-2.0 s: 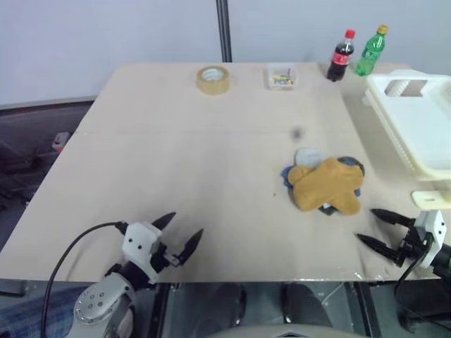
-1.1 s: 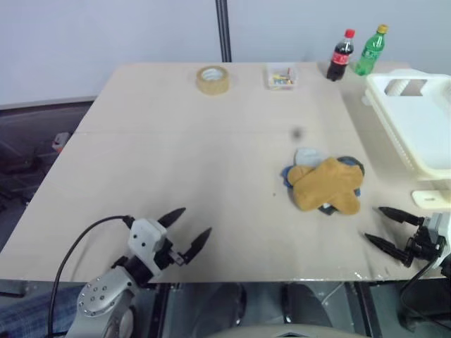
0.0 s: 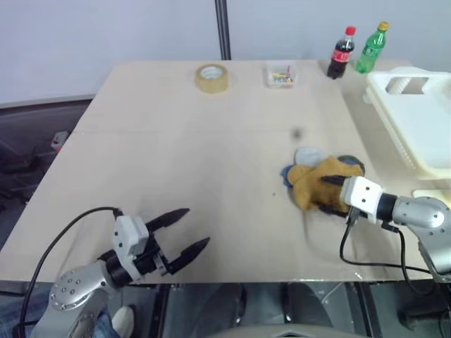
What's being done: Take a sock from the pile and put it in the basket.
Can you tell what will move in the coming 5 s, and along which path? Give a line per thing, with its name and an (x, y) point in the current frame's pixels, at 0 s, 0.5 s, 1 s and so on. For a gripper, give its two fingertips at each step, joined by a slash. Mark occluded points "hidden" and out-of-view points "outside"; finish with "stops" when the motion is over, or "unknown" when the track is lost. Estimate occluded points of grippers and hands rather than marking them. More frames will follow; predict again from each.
mustard yellow sock: (326, 182) (326, 182) (325, 182) (301, 184) (278, 185) (259, 192) (271, 184) (283, 176) (286, 173) (272, 193) (295, 156)
mustard yellow sock: (325, 189) (325, 189) (325, 189) (305, 190) (285, 191) (266, 199) (276, 191) (286, 183) (288, 180) (280, 195) (297, 158)
light grey sock: (314, 173) (314, 173) (314, 173) (312, 175) (310, 177) (305, 177) (317, 173) (329, 169) (333, 167) (331, 164) (353, 158)
blue sock: (322, 177) (322, 177) (322, 177) (323, 179) (323, 181) (321, 183) (329, 180) (337, 178) (340, 177) (337, 172) (359, 165)
dark green sock: (338, 185) (338, 185) (338, 185) (335, 188) (333, 192) (328, 195) (337, 192) (346, 189) (349, 188) (348, 186) (365, 182)
left gripper: (190, 209)/(211, 237) (192, 211)/(211, 244) (198, 203)/(216, 241) (200, 204)/(217, 242) (201, 204)/(218, 244) (201, 205)/(218, 244) (201, 205)/(217, 245) (200, 206)/(217, 245) (200, 206)/(217, 245) stops
right gripper: (321, 178)/(318, 207) (314, 187)/(312, 189) (312, 192)/(311, 195) (290, 188)/(289, 192) (268, 184)/(266, 189) (249, 189)/(247, 195) (257, 184)/(255, 192) (265, 178)/(263, 189) (271, 177)/(268, 183) (257, 190)/(254, 196) (280, 154)/(278, 159)

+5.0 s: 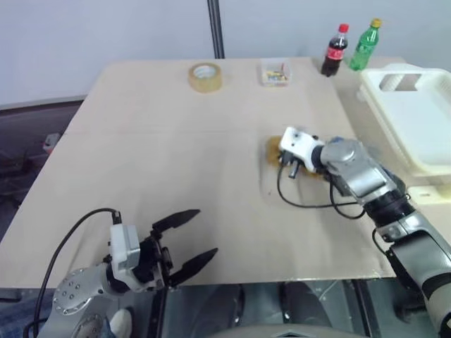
mustard yellow sock: (295, 156) (277, 192) (247, 204) (234, 207) (243, 208) (260, 209) (261, 210) (261, 210) (258, 210) stops
mustard yellow sock: (297, 158) (296, 152) (297, 153) (295, 153) (296, 153) (296, 154) (295, 154) (295, 153) (291, 152) (285, 152) (260, 175)
dark green sock: (365, 182) (365, 182) (366, 182) (364, 182) (365, 183) (365, 183) (363, 182) (363, 182) (358, 180) stops
left gripper: (201, 210)/(218, 248) (201, 210)/(218, 249) (200, 211)/(217, 250) (199, 212)/(216, 251) (199, 213)/(215, 251) (199, 211)/(215, 250) (195, 201)/(211, 239) (191, 195)/(208, 231) (188, 196)/(206, 231) (187, 197)/(205, 232) (187, 199)/(205, 234)
right gripper: (280, 154)/(278, 159) (263, 191)/(261, 197) (244, 178)/(238, 189) (259, 178)/(253, 189) (281, 201)/(277, 208) (301, 202)/(298, 208) (304, 165)/(296, 180) (261, 141)/(254, 155) (266, 138)/(261, 151) (264, 142)/(262, 147) (239, 172)/(237, 177)

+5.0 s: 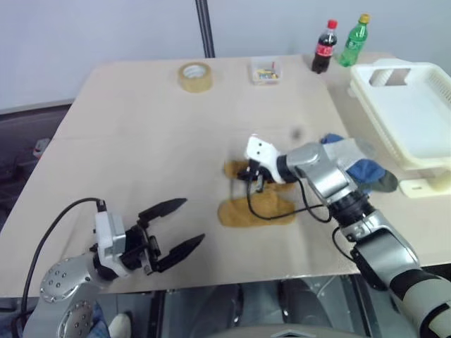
mustard yellow sock: (256, 210) (250, 216) (251, 216) (252, 216) (252, 216) (252, 216) (252, 216) (254, 216) (256, 215) (257, 214) (268, 201)
mustard yellow sock: (260, 175) (241, 183) (242, 182) (243, 182) (242, 182) (244, 179) (244, 173) (259, 208) (257, 212) (259, 211) (269, 199)
light grey sock: (347, 155) (348, 155) (349, 155) (353, 156) (353, 156) (353, 156) (352, 156) (356, 158) (359, 159) stops
blue sock: (354, 164) (356, 164) (357, 164) (360, 165) (361, 165) (361, 165) (360, 165) (364, 167) (367, 168) stops
dark green sock: (357, 180) (359, 180) (361, 180) (363, 182) (364, 182) (364, 182) (362, 182) (366, 184) (370, 185) stops
left gripper: (187, 199)/(205, 234) (182, 196)/(203, 224) (189, 179)/(209, 196) (201, 174)/(220, 189) (208, 174)/(228, 191) (212, 180)/(225, 184) (217, 180)/(226, 178) (234, 226)/(242, 225) (228, 227)/(235, 225) (232, 224)/(238, 222) (240, 205)/(249, 204)
right gripper: (239, 172)/(237, 177) (225, 167)/(227, 189) (270, 173)/(262, 186) (276, 180)/(269, 189) (273, 184)/(269, 189) (272, 185)/(269, 188) (275, 175)/(273, 178) (293, 195)/(290, 199) (292, 200)/(290, 204) (295, 177)/(286, 194) (268, 179)/(262, 201)

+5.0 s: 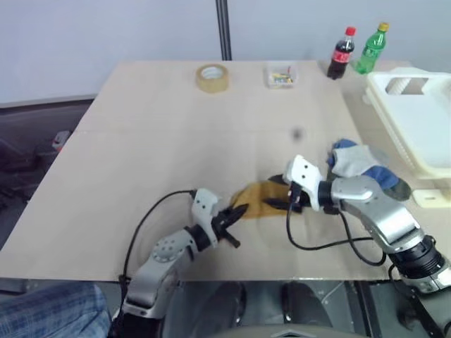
mustard yellow sock: (268, 201) (268, 202) (264, 202) (266, 202) (271, 200) (278, 198) (285, 196) (291, 198) stops
mustard yellow sock: (269, 199) (269, 201) (266, 201) (267, 201) (271, 200) (278, 197) (285, 195) (291, 197) stops
dark green sock: (370, 186) (366, 186) (362, 184) (361, 184) (361, 184) (364, 185) (366, 186) stops
left gripper: (240, 205)/(249, 204) (239, 200)/(264, 220) (234, 204)/(242, 207) (237, 198)/(243, 199) (254, 191)/(260, 192) (259, 182)/(264, 182) (264, 173)/(268, 171) (282, 178)/(288, 178) (288, 181)/(293, 182) (288, 183)/(293, 185) (283, 181)/(292, 192)
right gripper: (268, 179)/(262, 201) (273, 183)/(268, 204) (271, 183)/(265, 204) (271, 183)/(264, 203) (276, 181)/(269, 201) (290, 176)/(281, 196) (304, 171)/(294, 192) (311, 168)/(295, 189) (308, 182)/(290, 195) (310, 188)/(292, 201) (300, 198)/(295, 201)

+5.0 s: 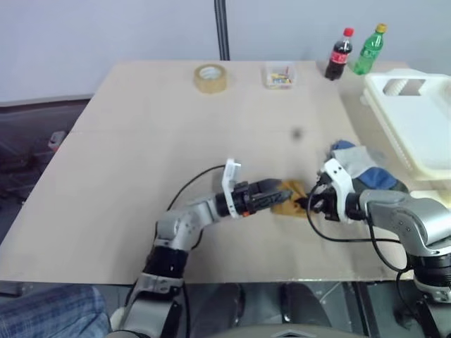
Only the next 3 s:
mustard yellow sock: (292, 199) (296, 200) (351, 162) (423, 123) (438, 132) (433, 136) (434, 140)
mustard yellow sock: (292, 197) (296, 199) (351, 161) (423, 122) (438, 132) (433, 136) (434, 139)
left gripper: (283, 181)/(292, 192) (268, 183)/(277, 215) (273, 175)/(284, 207) (289, 138)/(306, 172) (288, 131)/(308, 163) (281, 140)/(301, 170) (219, 164)/(244, 182)
right gripper: (300, 198)/(295, 201) (303, 200)/(299, 203) (356, 162)/(352, 165) (430, 121)/(428, 124) (444, 122)/(439, 127) (430, 91)/(416, 104) (348, 158)/(339, 176)

